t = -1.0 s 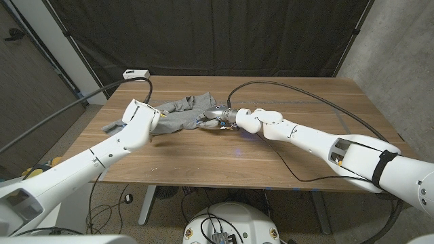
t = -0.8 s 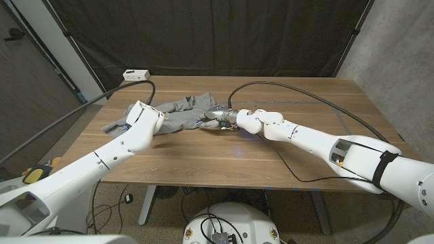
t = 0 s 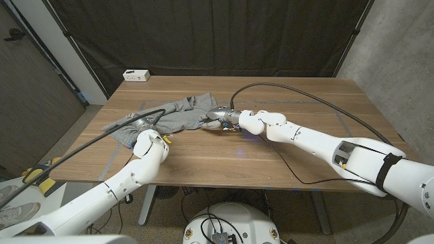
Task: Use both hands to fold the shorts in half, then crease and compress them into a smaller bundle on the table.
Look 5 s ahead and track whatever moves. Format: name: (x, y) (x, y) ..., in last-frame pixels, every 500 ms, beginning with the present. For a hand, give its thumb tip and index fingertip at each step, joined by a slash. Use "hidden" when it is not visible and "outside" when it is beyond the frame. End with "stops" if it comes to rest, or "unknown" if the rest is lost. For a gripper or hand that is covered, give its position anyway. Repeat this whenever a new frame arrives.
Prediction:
gray shorts: (165, 117) (165, 116) (165, 114) (167, 111) (167, 108) (173, 107) (177, 104) (182, 102) (187, 102) (191, 104) (195, 107)
left robot hand: (141, 122)/(129, 119) (144, 123)/(135, 119) (141, 117)/(134, 114) (145, 106)/(140, 101) (146, 97)/(149, 91) (148, 86)/(151, 79) (155, 78)/(159, 72) (173, 72)/(177, 67) (192, 74)/(197, 69) (204, 79)/(210, 74) (211, 84)/(217, 80)

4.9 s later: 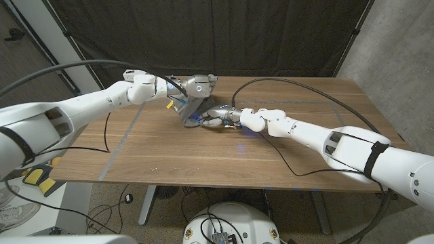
left robot hand: (210, 83)/(216, 79) (214, 89)/(220, 83) (216, 91)/(222, 79) (213, 89)/(217, 74) (210, 87)/(212, 68) (207, 85)/(207, 63) (203, 79)/(190, 55) (196, 77)/(182, 56) (187, 75)/(177, 60) (180, 74)/(173, 65) (175, 76)/(170, 71)
right robot hand: (203, 123)/(197, 120) (203, 123)/(198, 119) (206, 122)/(201, 119) (211, 119)/(206, 114) (215, 115)/(212, 110) (220, 112)/(217, 105) (227, 104)/(224, 98) (234, 96)/(230, 90) (241, 87)/(236, 82) (247, 83)/(243, 76) (253, 86)/(251, 74)

